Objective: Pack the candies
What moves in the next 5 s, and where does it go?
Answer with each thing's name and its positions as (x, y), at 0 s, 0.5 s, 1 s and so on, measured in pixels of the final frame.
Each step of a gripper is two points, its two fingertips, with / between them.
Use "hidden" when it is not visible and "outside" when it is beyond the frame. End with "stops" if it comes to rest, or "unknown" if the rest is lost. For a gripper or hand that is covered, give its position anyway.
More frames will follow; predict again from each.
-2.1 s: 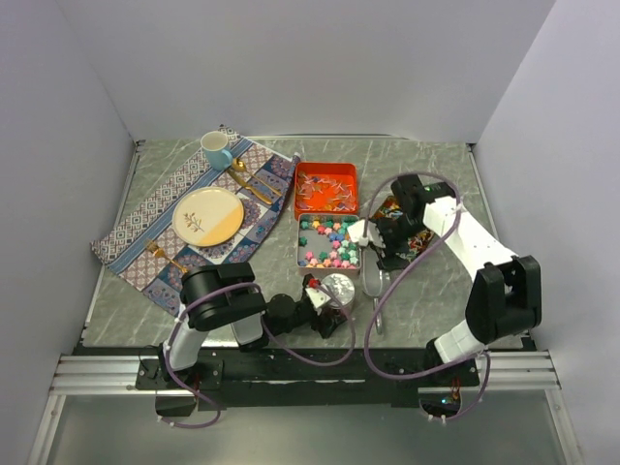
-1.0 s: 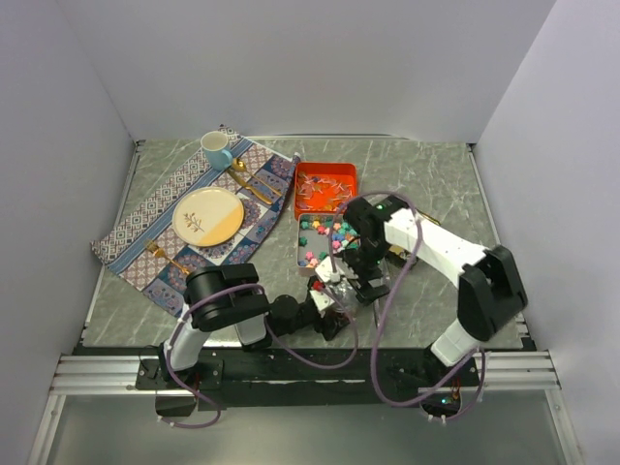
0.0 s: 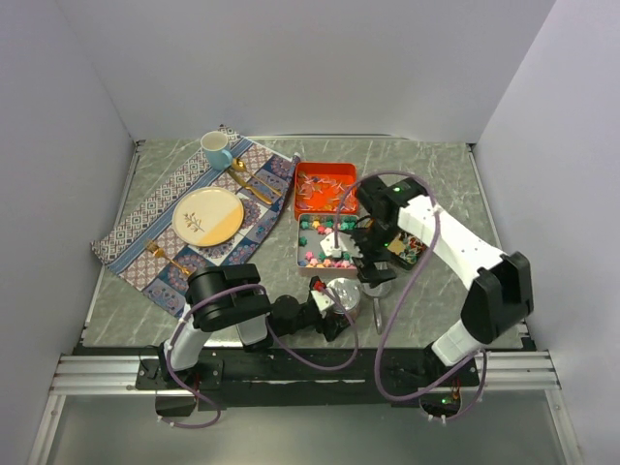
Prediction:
candy jar with silver lid: (343, 295) (343, 295) (343, 295) (344, 295) (345, 295) (346, 295) (347, 298) (351, 304) stops
robot's left gripper: (339, 293)/(353, 320) (339, 293)/(353, 320) (339, 292)/(354, 319) (343, 297)/(356, 325) (341, 292)/(355, 319) (342, 292)/(356, 319) (342, 291)/(356, 318) (351, 299)/(362, 327) (352, 300)/(363, 329) (351, 299)/(363, 327) (348, 296)/(360, 324)
robot's right gripper: (371, 287)/(354, 259) (362, 299)/(340, 274) (364, 305)/(343, 280) (372, 317)/(354, 288) (390, 324)/(376, 293) (360, 285)/(347, 258) (360, 307)/(341, 281) (372, 320)/(356, 290) (374, 323)/(361, 291) (367, 320)/(353, 289) (359, 318)/(345, 287)

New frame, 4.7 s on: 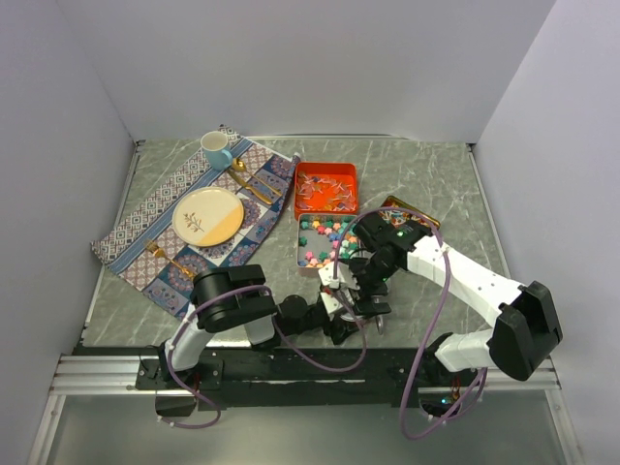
candy jar with silver lid: (351, 305) (350, 303) (349, 298) (349, 292) (350, 287) (350, 285) (351, 286) (352, 289) (350, 296) (345, 300) (356, 297)
metal scoop: (376, 288) (376, 288) (376, 288) (380, 288) (383, 288) (383, 288) (383, 288) (383, 288) (383, 288) (383, 288) (389, 288)
robot's left gripper: (349, 297)/(361, 325) (348, 296)/(359, 324) (345, 292)/(360, 318) (341, 285)/(360, 308) (340, 279)/(361, 299) (338, 279)/(359, 299) (339, 279)/(360, 301) (340, 285)/(362, 307) (337, 291)/(358, 314) (330, 296)/(352, 317) (341, 291)/(366, 309)
robot's right gripper: (363, 318)/(350, 287) (356, 319)/(345, 288) (348, 310)/(353, 280) (346, 302)/(355, 272) (350, 297)/(363, 269) (373, 307)/(383, 274) (367, 277)/(381, 245) (349, 273)/(359, 246) (345, 287)/(353, 261) (341, 284)/(348, 258) (349, 280)/(358, 254)

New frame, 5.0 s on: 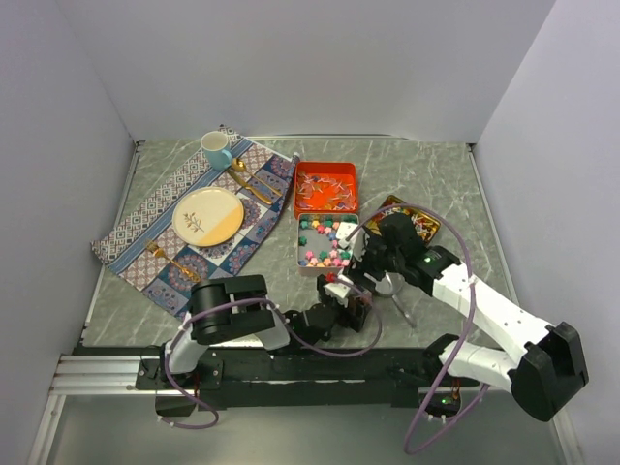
robot's left gripper: (341, 291)/(366, 309) (343, 299)/(370, 317) (349, 298)/(375, 317) (345, 305)/(365, 330) (339, 299)/(352, 329) (344, 296)/(358, 325) (343, 294)/(359, 322) stops
robot's right gripper: (350, 280)/(359, 254) (353, 288)/(360, 259) (356, 291)/(361, 261) (350, 299)/(354, 269) (348, 292)/(354, 262) (363, 305)/(370, 274) (374, 329)/(373, 299) (381, 316)/(374, 282) (375, 301)/(359, 271) (366, 309)/(348, 281) (360, 312)/(354, 281)

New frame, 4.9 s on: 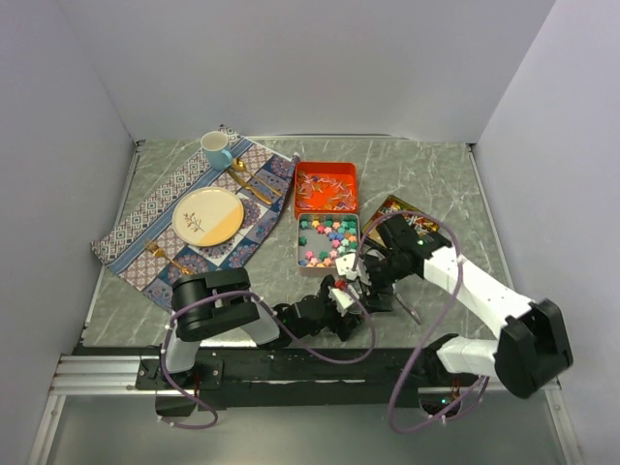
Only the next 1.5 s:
robot's left gripper: (343, 294)/(361, 320) (330, 295)/(350, 320) (329, 299)/(349, 322) (317, 313)/(331, 344)
robot's right gripper: (361, 312)/(353, 281) (356, 311)/(355, 280) (368, 304)/(370, 273) (368, 300)/(370, 270)

